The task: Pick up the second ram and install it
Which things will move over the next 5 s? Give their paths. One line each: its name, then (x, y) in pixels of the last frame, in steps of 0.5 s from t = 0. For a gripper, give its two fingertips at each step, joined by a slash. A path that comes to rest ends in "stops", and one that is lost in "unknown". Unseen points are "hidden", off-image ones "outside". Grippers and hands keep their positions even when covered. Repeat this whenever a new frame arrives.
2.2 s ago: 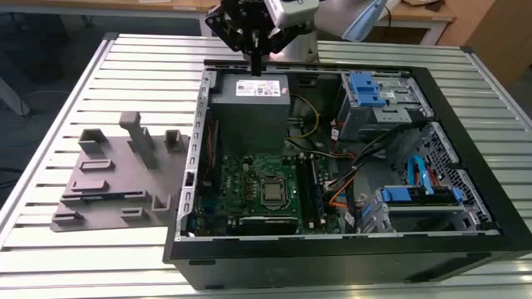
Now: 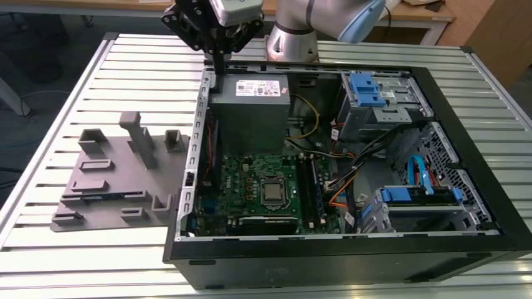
gripper: (222, 72)/(222, 72) (216, 72)/(216, 72) (210, 72)/(210, 72) (204, 72)/(204, 72) (196, 72)/(196, 72) (189, 75)/(189, 75) (180, 80)/(180, 80) (169, 84)/(169, 84) (159, 88)/(159, 88) (149, 91)/(149, 91) (142, 93)/(142, 93)

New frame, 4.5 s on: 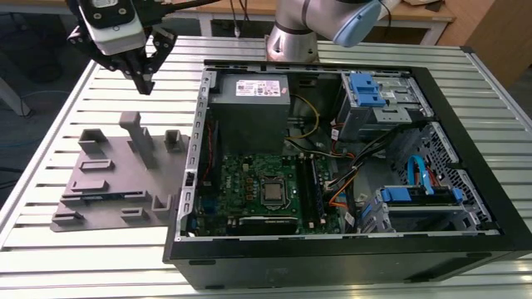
gripper: (149, 91)/(149, 91) (142, 93)/(142, 93) (135, 95)/(135, 95) (127, 97)/(127, 97) (120, 99)/(120, 99) (114, 101)/(114, 101) (108, 103)/(108, 103) (102, 105)/(102, 105) (95, 106)/(95, 106) (91, 109)/(91, 109) (91, 113)/(91, 113)

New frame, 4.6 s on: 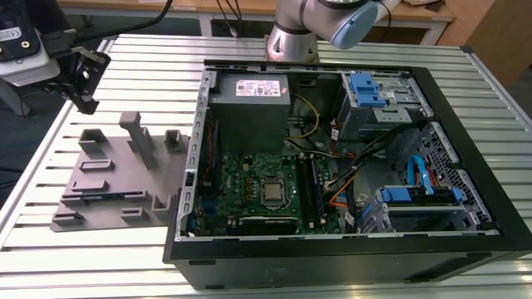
gripper: (92, 110)/(92, 110) (91, 114)/(91, 114) (91, 117)/(91, 117) (91, 120)/(91, 120) (90, 123)/(90, 123) (90, 125)/(90, 125) (91, 128)/(91, 128) (91, 132)/(91, 132) (93, 135)/(93, 135) (95, 138)/(95, 138) (97, 140)/(97, 140)

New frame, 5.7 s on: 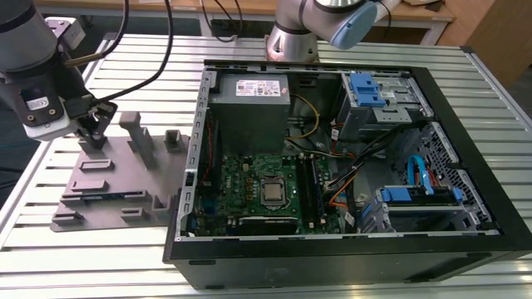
gripper: (100, 145)/(100, 145) (101, 148)/(101, 148) (98, 156)/(98, 156) (95, 166)/(95, 166) (93, 172)/(93, 172) (95, 176)/(95, 176) (97, 179)/(97, 179) stops

